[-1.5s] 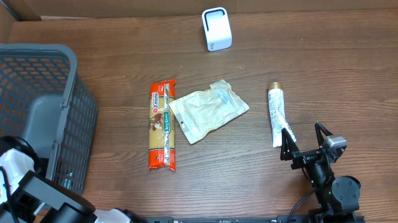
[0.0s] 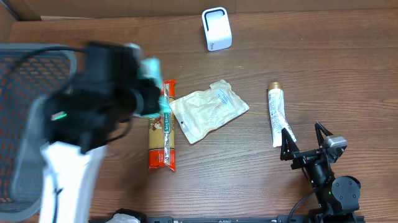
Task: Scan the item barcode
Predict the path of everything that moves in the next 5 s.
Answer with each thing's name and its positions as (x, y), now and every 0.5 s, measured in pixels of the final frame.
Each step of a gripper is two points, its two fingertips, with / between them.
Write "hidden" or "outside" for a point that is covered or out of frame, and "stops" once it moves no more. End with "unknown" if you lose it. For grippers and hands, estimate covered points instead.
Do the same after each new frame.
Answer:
teal snack packet: (153, 88) (169, 108) (186, 127) (202, 147) stops
white tube with gold cap: (279, 116) (279, 116) (279, 116) (279, 116) (279, 116) (279, 116) (279, 116) (279, 116) (279, 116) (277, 113) (256, 112)
robot's left gripper: (161, 85)/(162, 85) (210, 137)/(210, 137) (199, 144)/(217, 151) (194, 99)/(223, 105) (128, 94)/(162, 84) (102, 94)/(135, 83) stops
robot's right gripper: (285, 132)/(316, 126) (285, 132)/(316, 126) (285, 132)/(316, 126) (285, 132)/(316, 126) (285, 132)/(315, 126) (271, 140)/(295, 130) (264, 120)/(291, 113) (275, 112)/(294, 110) (271, 122)/(286, 119) (273, 119)/(276, 119) (254, 118)/(255, 118)

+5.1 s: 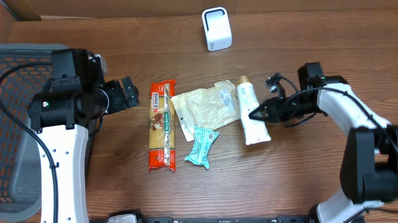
white tube with gold cap: (251, 111) (244, 93) (237, 75) (233, 65) hidden hidden (233, 17) (259, 28) (292, 42) (325, 56) (331, 82)
robot's right gripper: (249, 118)/(250, 117) (244, 103)/(244, 102) (241, 89)/(242, 88) (228, 60)/(229, 59) (230, 28)/(231, 28) (227, 18)/(227, 18) (238, 23)/(238, 23) (234, 27)/(234, 27) (243, 34)/(244, 34) (326, 57)/(327, 58) (325, 86)/(325, 86)

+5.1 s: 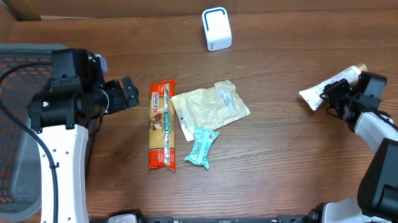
teal snack packet: (202, 147) (202, 147) (202, 147) (202, 147) (202, 147) (202, 147) (202, 147) (202, 147) (202, 147) (209, 154) (209, 154)
white tube with gold cap: (331, 87) (332, 95) (333, 101) stops
robot's right gripper: (326, 89)/(326, 89) (317, 96)/(325, 108) (281, 70)/(303, 79) (225, 85)/(248, 92) (219, 109)/(237, 120) (222, 109)/(237, 121) (214, 109)/(228, 122) (220, 112)/(221, 114) (219, 117)/(219, 117) (240, 109)/(240, 109) (228, 98)/(254, 96)

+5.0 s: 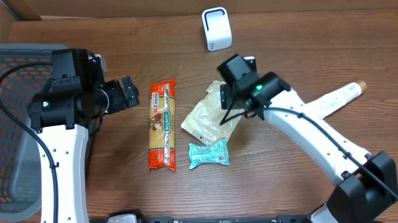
beige and brown pouch: (213, 113) (213, 113) (213, 113) (211, 115) (212, 115) (235, 108) (264, 108) (259, 113) (255, 119) (253, 122) (253, 122)
robot's right gripper: (228, 98)/(254, 96) (231, 104)/(256, 109) (217, 103)/(241, 113) (217, 109)/(225, 113) (219, 110)/(227, 113) (239, 95)/(240, 95) (268, 94)/(268, 94) (270, 93)/(270, 93) (229, 118)/(240, 109) (212, 122)/(233, 109) (243, 111)/(263, 107)

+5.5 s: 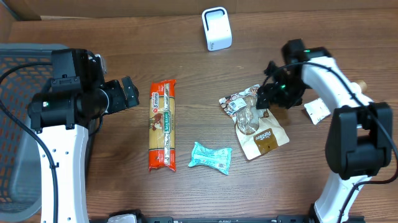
beige and brown pouch: (253, 122) (250, 128) (246, 135) (243, 141) (242, 128) (240, 115) (239, 102) (239, 96) (245, 72) (243, 41) (236, 24)
robot's right gripper: (257, 108)/(276, 106) (254, 103)/(268, 98) (246, 107)/(255, 105) (241, 123)/(243, 123) (244, 119)/(244, 119) (248, 94)/(248, 94) (248, 81)/(248, 81) (249, 74)/(249, 74) (234, 61)/(234, 61) (239, 22)/(239, 22) (229, 15)/(229, 15)

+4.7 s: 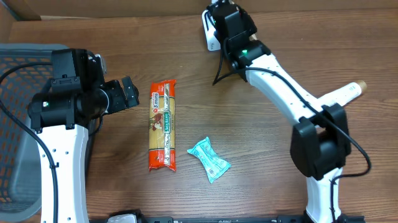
beige and brown pouch: (239, 28) (234, 24) (230, 25) (230, 20) (261, 33) (312, 57) (349, 78) (329, 87) (314, 81) stops
robot's right gripper: (235, 18)/(235, 17) (222, 16)/(222, 16) (221, 19)/(221, 19) (221, 14)/(221, 14) (222, 23)/(222, 23) (302, 27)/(302, 27) (376, 60)/(376, 60) (346, 78)/(348, 81) (352, 91)/(355, 96) (290, 80)/(307, 88) (214, 135)/(228, 125)

